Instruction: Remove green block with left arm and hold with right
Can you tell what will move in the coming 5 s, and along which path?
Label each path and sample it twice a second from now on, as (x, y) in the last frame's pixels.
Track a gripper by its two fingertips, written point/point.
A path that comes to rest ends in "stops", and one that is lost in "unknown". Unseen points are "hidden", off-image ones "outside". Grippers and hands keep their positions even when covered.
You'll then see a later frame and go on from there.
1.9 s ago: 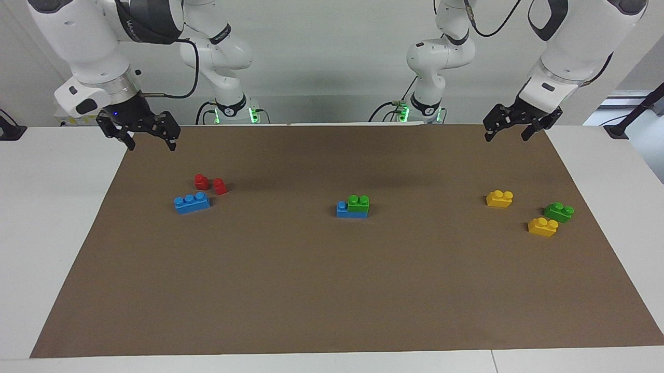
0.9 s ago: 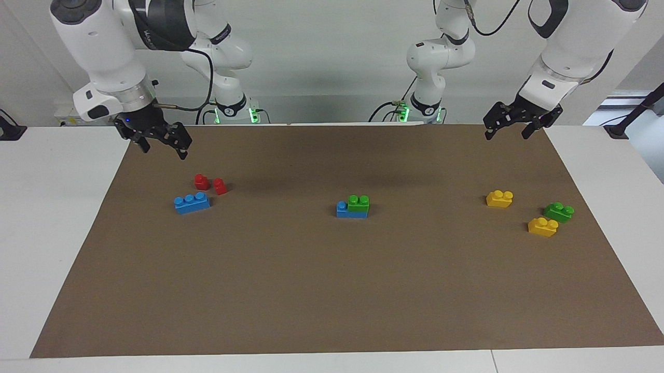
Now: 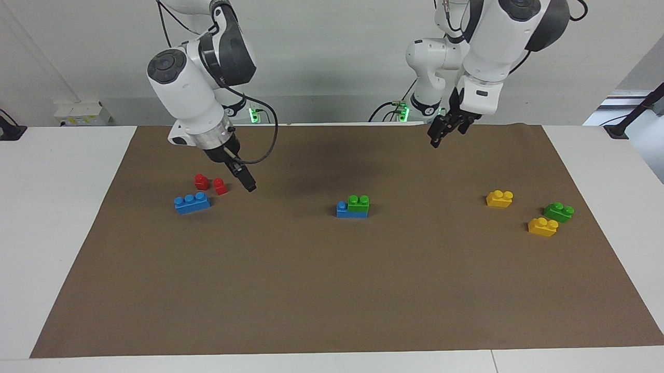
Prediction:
robot's left gripper: (438, 145)/(463, 132) (396, 154)/(404, 134) (372, 175)/(374, 153) (373, 198)/(370, 174) (374, 211)/(368, 188) (370, 215)/(365, 192) (368, 218)/(363, 195) (367, 217)/(362, 195) (367, 218)/(362, 195) (367, 217)/(362, 196) (363, 212)/(361, 204)
robot's right gripper: (236, 169)/(252, 189) (269, 176)/(278, 198) (296, 181)/(300, 205) (312, 182)/(317, 205) (322, 188)/(328, 211) (331, 193)/(333, 216) (336, 195)/(338, 218) (339, 200)/(341, 222) (341, 207)/(342, 219) stops

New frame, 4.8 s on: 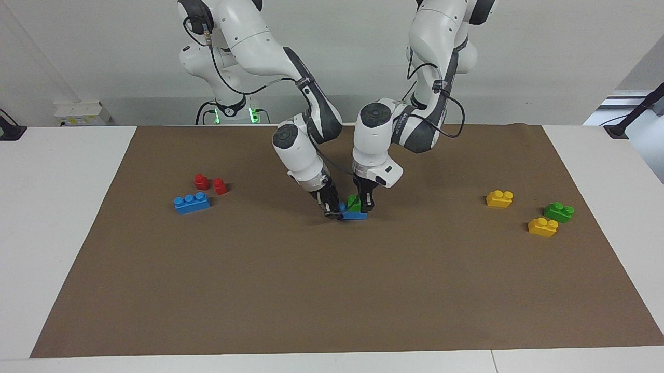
green block: (357, 202) (358, 202) (407, 198) (454, 198) (483, 205) (494, 217) (498, 228) (500, 233) stops
long blue block: (352, 211) (354, 213) (352, 212) (322, 209) (259, 207) (221, 212) (217, 220) stops
robot's left gripper: (364, 214)/(362, 202) (365, 211)/(363, 203) (416, 202)/(412, 193) (468, 206)/(465, 196) (494, 212)/(491, 202) (506, 225)/(504, 216) (509, 236)/(508, 228) (508, 242)/(508, 233) (507, 245)/(509, 227) (523, 242)/(526, 219) (518, 224)/(533, 203)
robot's right gripper: (341, 211)/(341, 219) (341, 212)/(342, 220) (341, 211)/(342, 219) (324, 211)/(325, 220) (239, 207)/(241, 216) (207, 213)/(208, 222) (208, 223)/(208, 232) (205, 226)/(205, 234) (207, 224)/(207, 235) (200, 213)/(200, 236) (198, 202)/(199, 224)

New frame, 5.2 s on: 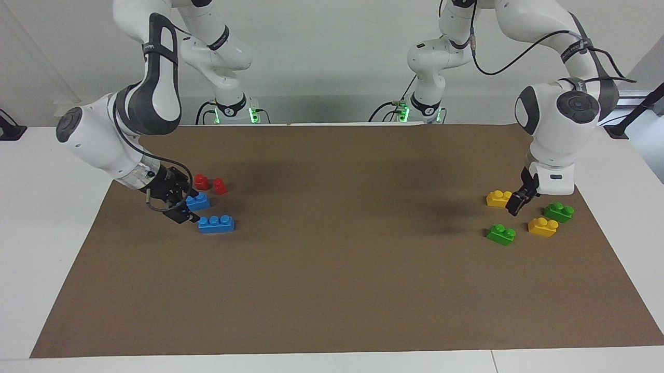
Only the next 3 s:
robot's left gripper: (516, 214)/(537, 196) (506, 179)/(535, 167) (496, 154)/(527, 146) (496, 137)/(527, 131) stops
robot's right gripper: (196, 197)/(198, 220) (176, 169)/(185, 191) (159, 136)/(188, 145) (140, 133)/(176, 137) stops

